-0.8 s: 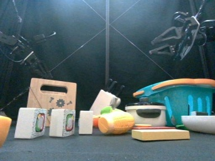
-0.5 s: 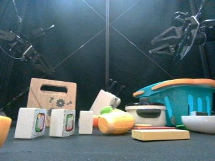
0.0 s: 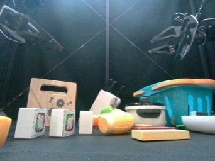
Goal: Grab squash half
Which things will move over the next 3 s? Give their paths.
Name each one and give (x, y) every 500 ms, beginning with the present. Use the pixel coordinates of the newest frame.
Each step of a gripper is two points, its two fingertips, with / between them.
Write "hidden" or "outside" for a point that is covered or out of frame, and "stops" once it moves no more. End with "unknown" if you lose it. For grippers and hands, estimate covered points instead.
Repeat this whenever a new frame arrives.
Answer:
orange squash half: (3, 130) (3, 130) (3, 130) (3, 130) (3, 130) (6, 133) (14, 142)
robot's left gripper: (61, 48)/(52, 41) (54, 56)/(30, 38) (37, 58)/outside (59, 78)/outside (58, 92)/outside (65, 125)/outside (64, 128)/outside
robot's right gripper: (156, 36)/(153, 50) (155, 36)/(152, 51) (158, 36)/(155, 52) (158, 38)/(155, 54) (158, 39)/(155, 56) (158, 41)/(155, 57) (159, 42)/(156, 58)

